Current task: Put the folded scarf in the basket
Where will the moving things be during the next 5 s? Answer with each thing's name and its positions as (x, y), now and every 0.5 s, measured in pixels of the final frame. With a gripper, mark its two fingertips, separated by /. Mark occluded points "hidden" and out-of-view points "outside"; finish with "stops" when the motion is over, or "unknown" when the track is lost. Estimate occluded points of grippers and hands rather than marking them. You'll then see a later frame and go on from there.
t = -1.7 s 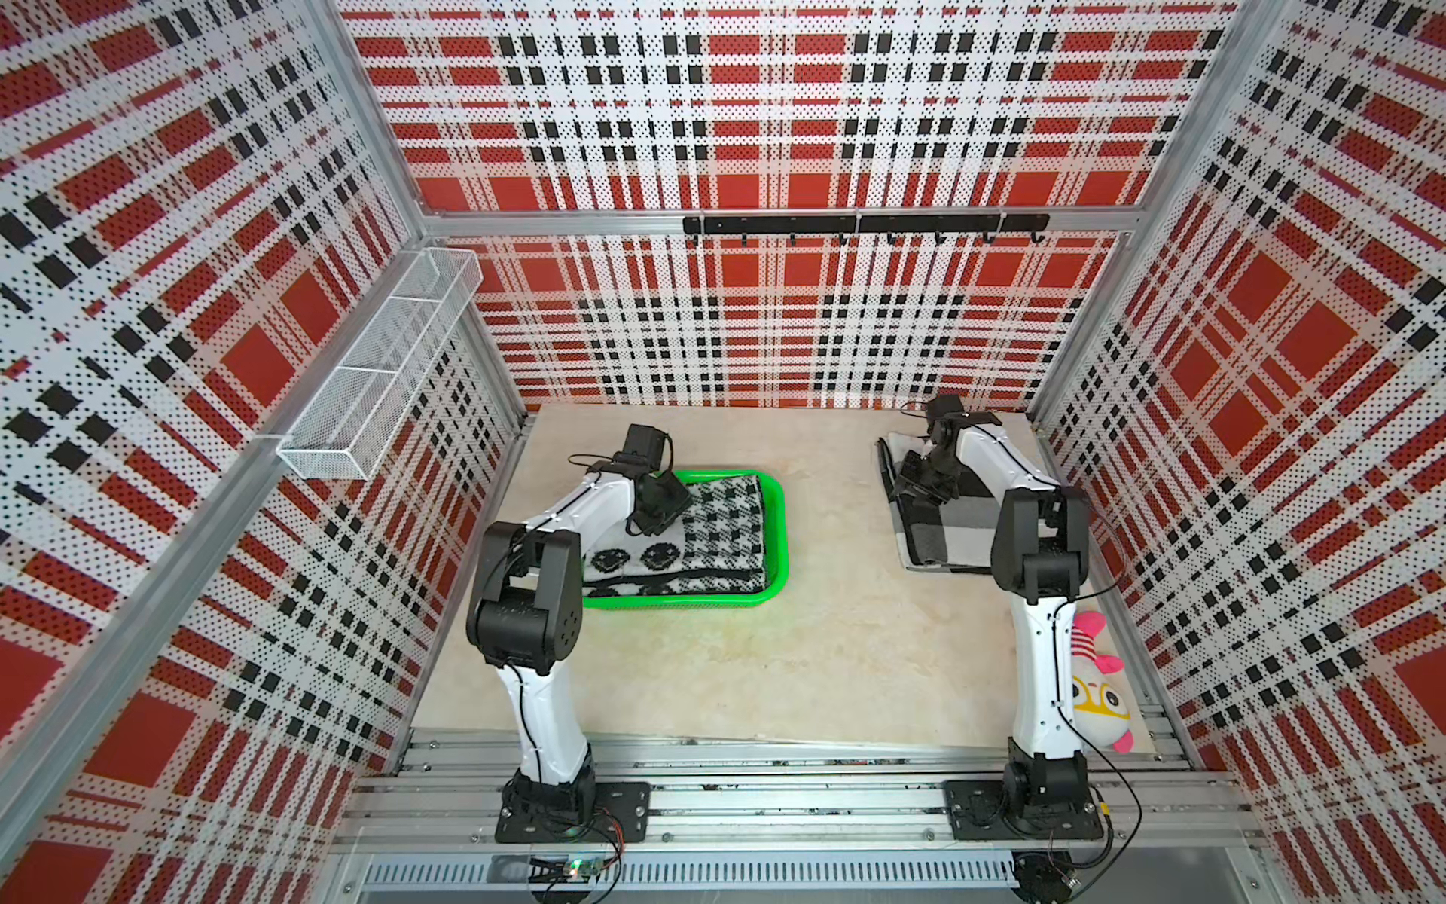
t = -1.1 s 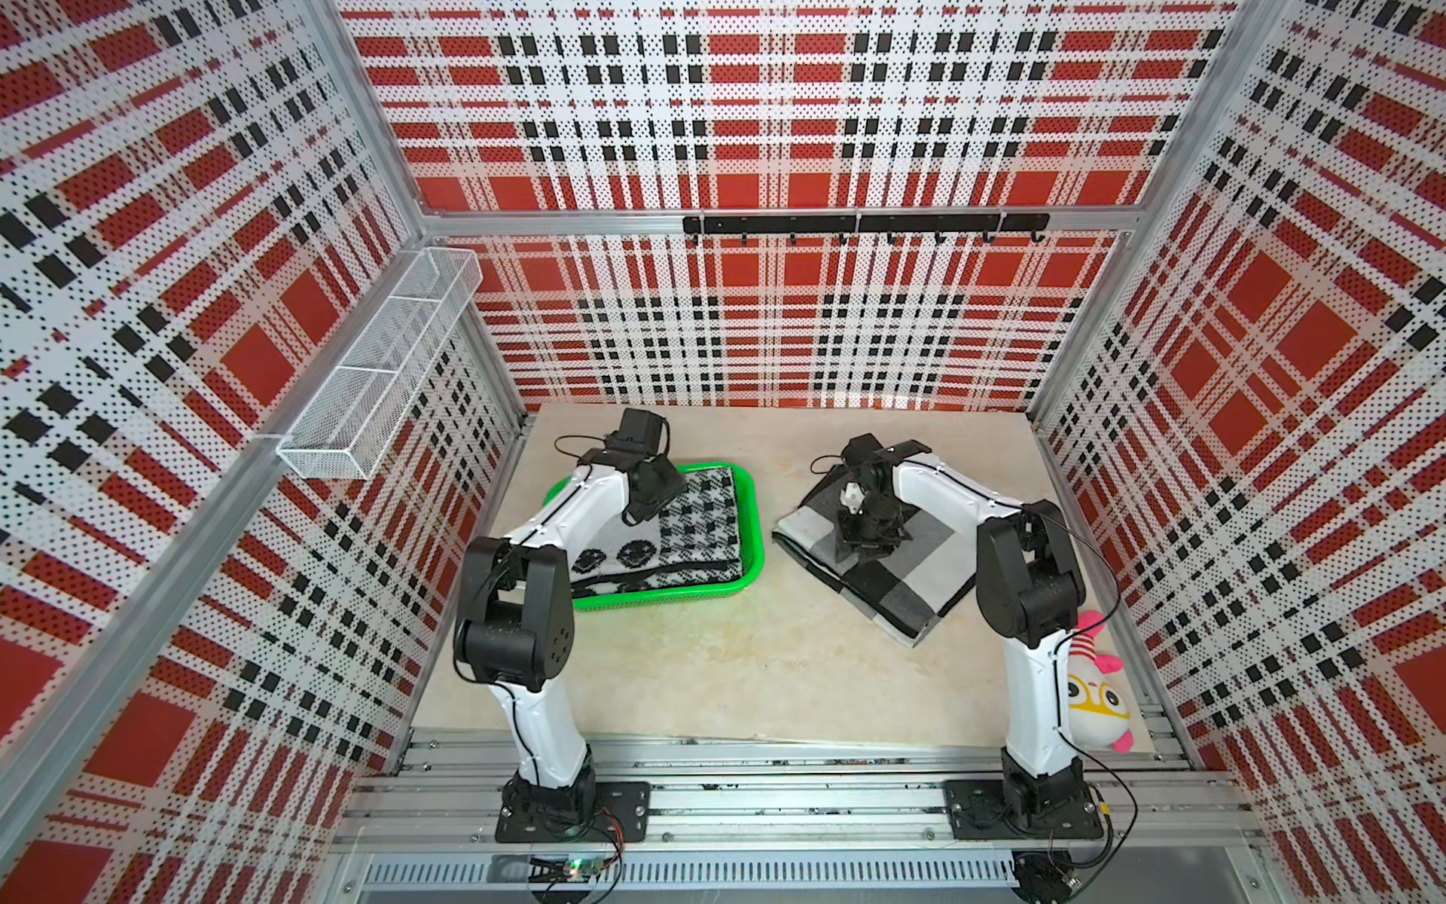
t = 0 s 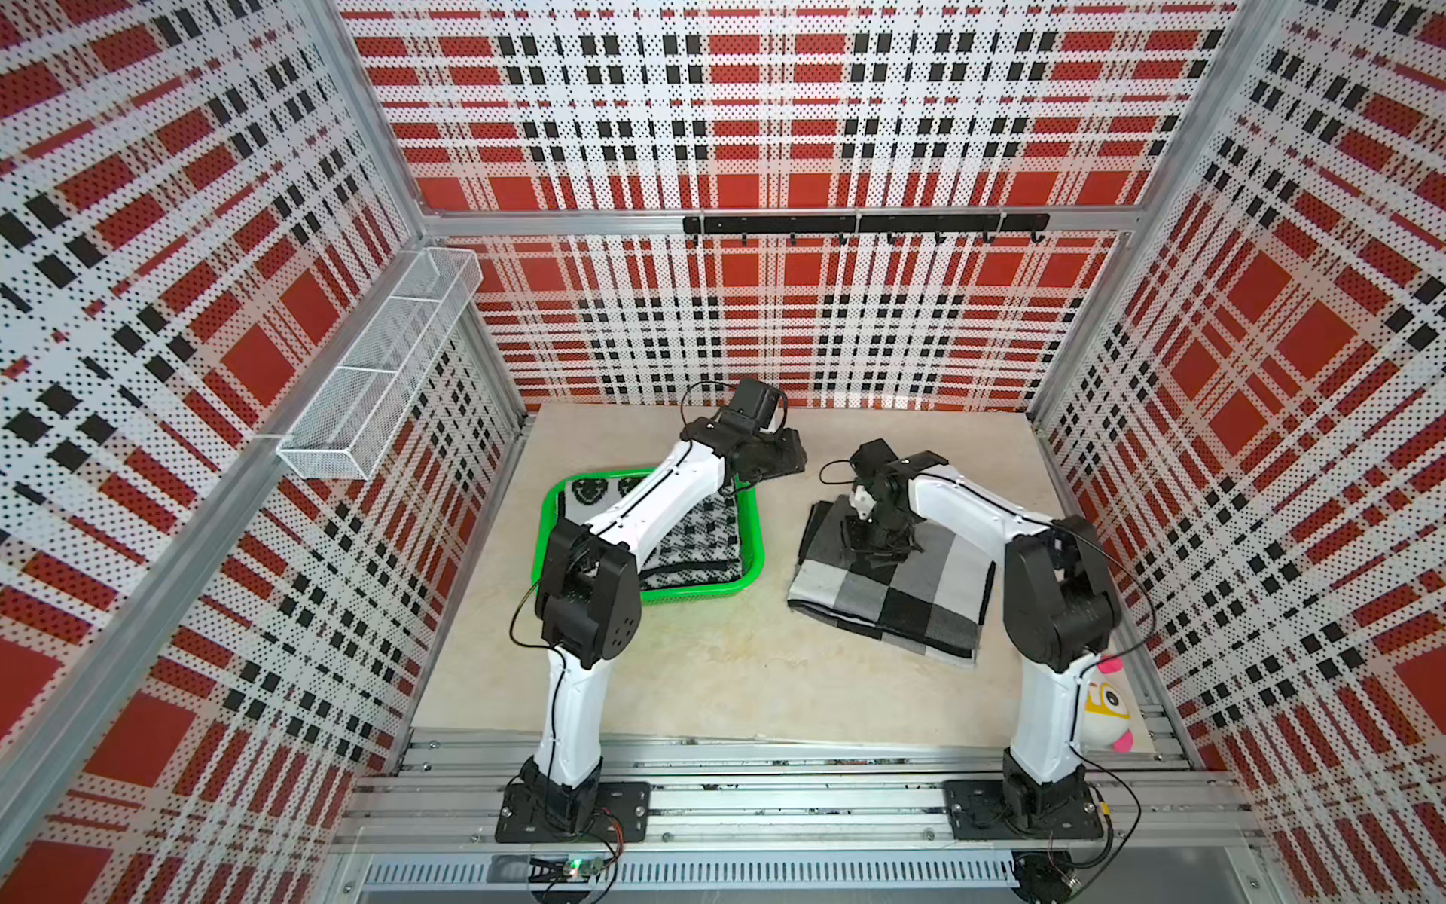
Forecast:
folded grey and black checked scarf: (892, 579) (892, 579) (892, 579) (892, 579) (892, 579) (888, 579) (877, 581) (868, 583) (868, 583) (854, 579) (846, 573)
green plastic basket: (651, 533) (651, 533) (651, 533) (620, 533) (590, 533) stops
black and white smiley houndstooth cloth: (648, 531) (648, 531) (648, 531) (622, 531) (592, 531) stops
robot's left gripper: (780, 465)/(807, 458) (794, 504)/(825, 502) (800, 535)/(832, 537) (753, 526)/(781, 520) (734, 526)/(765, 519) (762, 503)/(792, 496) (766, 549)/(799, 543) (765, 585)/(799, 578) (788, 584)/(800, 582) (770, 571)/(774, 570) (780, 569)/(784, 568)
robot's right gripper: (842, 561)/(873, 563) (942, 594)/(981, 617) (949, 583)/(985, 610) (945, 559)/(980, 583) (926, 539)/(961, 558) (827, 556)/(858, 563) (834, 549)/(870, 559) (931, 561)/(968, 587) (941, 566)/(978, 593) (919, 574)/(951, 599) (904, 591)/(915, 599)

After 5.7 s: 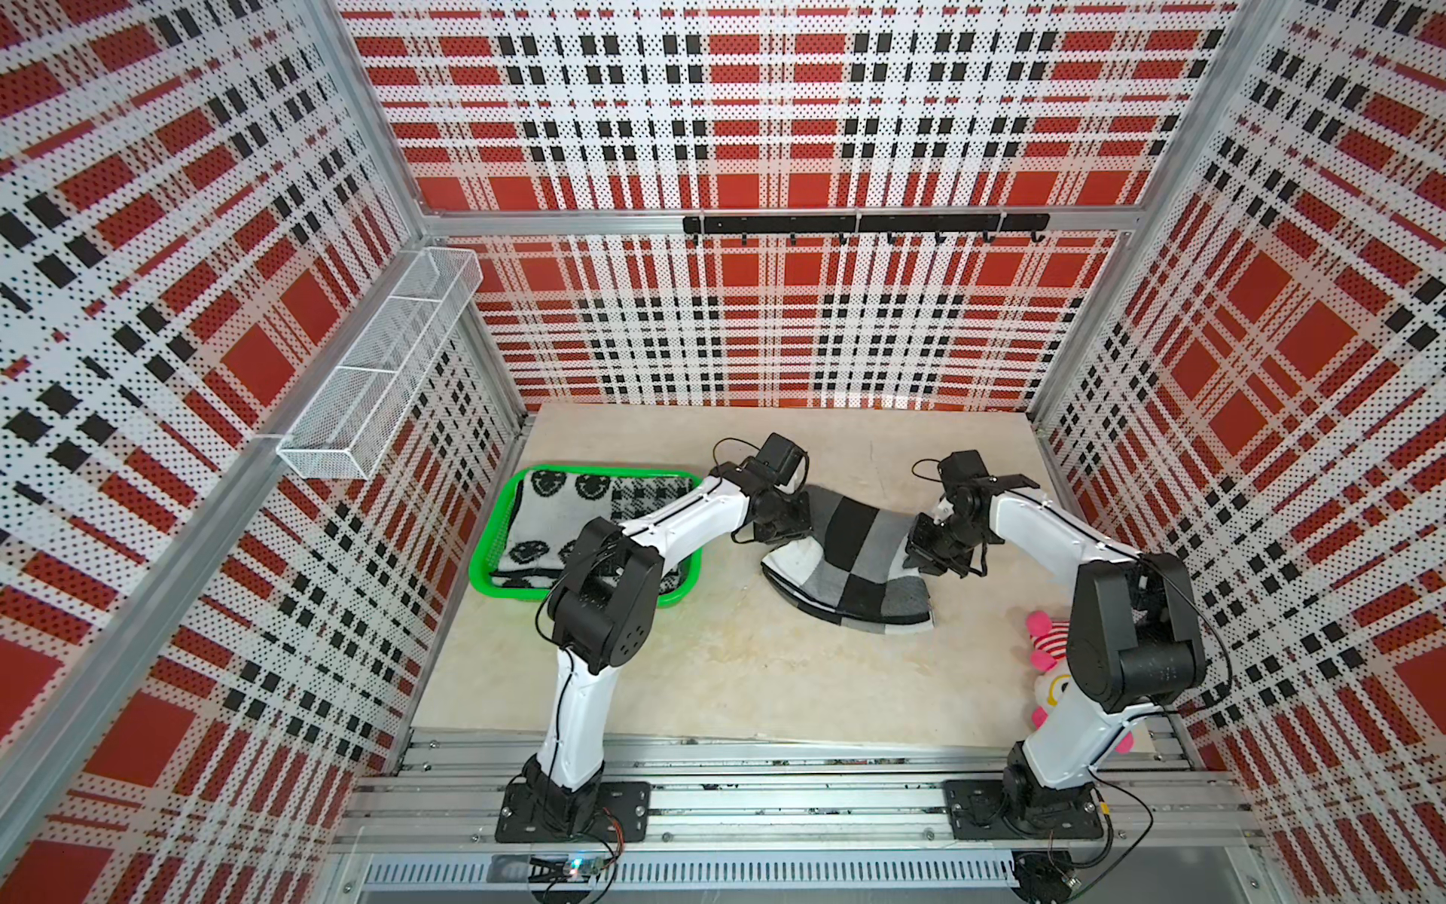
folded grey and black checked scarf: (850, 560) (831, 527) (741, 486) (661, 504) (608, 521) (607, 529) (682, 534) (748, 534) (780, 531) stops
green plastic basket: (590, 533) (590, 533) (590, 533) (590, 533) (590, 533) (592, 536) (673, 539) (743, 539) (773, 538) stops
robot's left gripper: (807, 533)/(811, 532) (783, 500)/(787, 499) (690, 459)/(695, 457) (579, 475)/(584, 472) (536, 481)/(540, 478) (523, 525)/(527, 522) (584, 557)/(589, 554) (706, 540)/(711, 537) (700, 537)/(704, 535) (681, 551)/(705, 540) (712, 458)/(732, 448)
robot's right gripper: (905, 566)/(908, 568) (881, 517)/(884, 518) (795, 479)/(798, 481) (699, 486)/(701, 487) (658, 512)/(660, 513) (667, 536)/(669, 538) (735, 548)/(738, 549) (849, 545)/(852, 546) (856, 553)/(859, 554) (849, 549)/(868, 555) (857, 506)/(878, 515)

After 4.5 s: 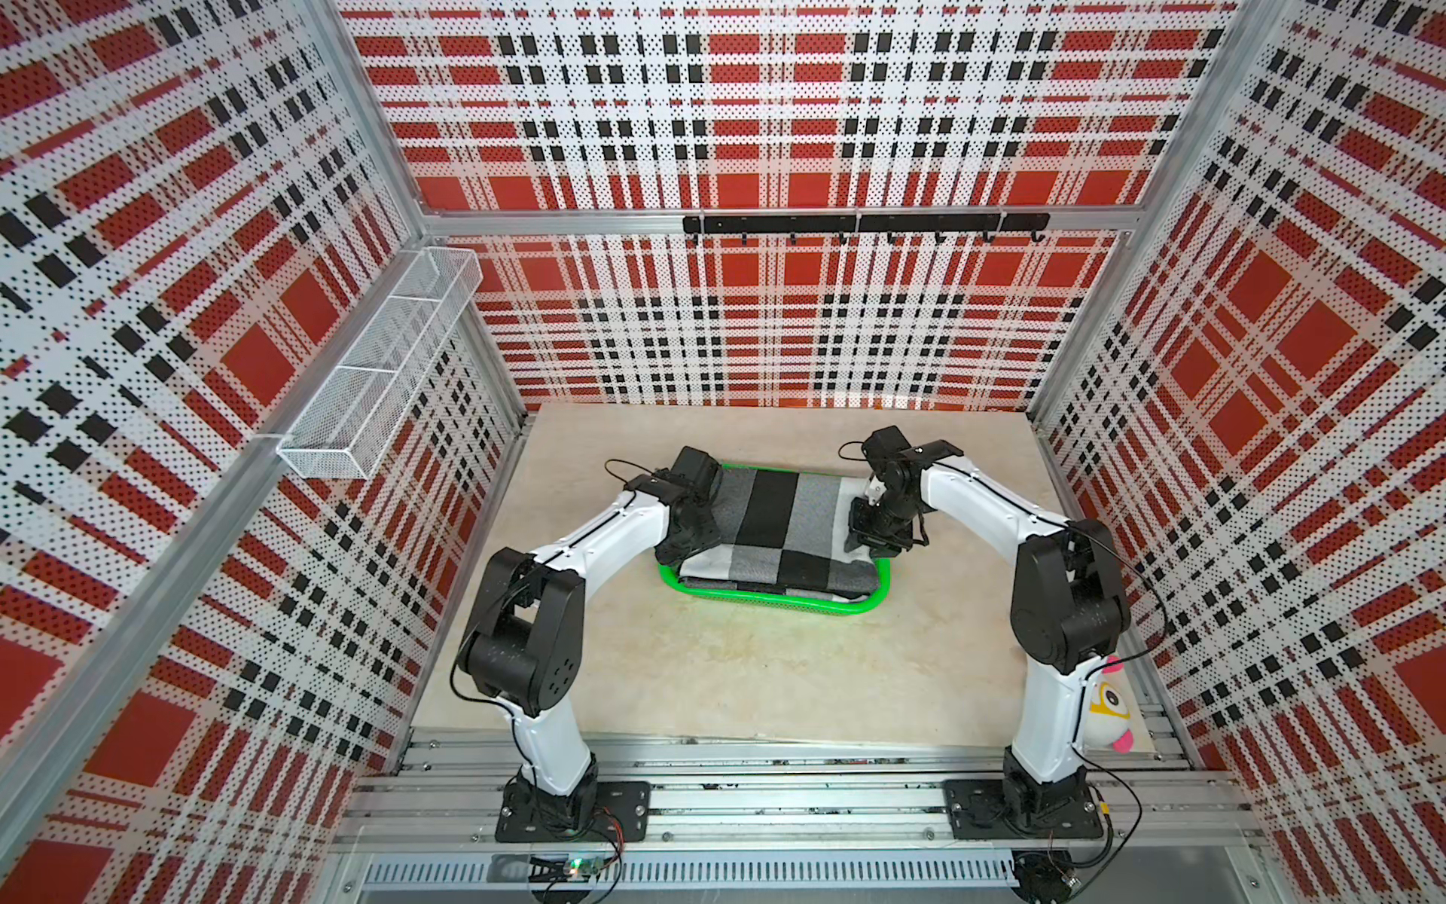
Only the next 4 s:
robot's left gripper: (681, 551)/(705, 540) (712, 458)/(732, 448) (725, 513)/(740, 507) (684, 492)/(729, 468) (576, 475)/(631, 443) (535, 523)/(590, 500) (540, 552)/(596, 531) stops
robot's right gripper: (849, 549)/(868, 555) (857, 506)/(878, 515) (836, 529)/(852, 537) (835, 493)/(882, 511) (960, 446)/(1017, 471) (960, 519)/(1016, 534) stops

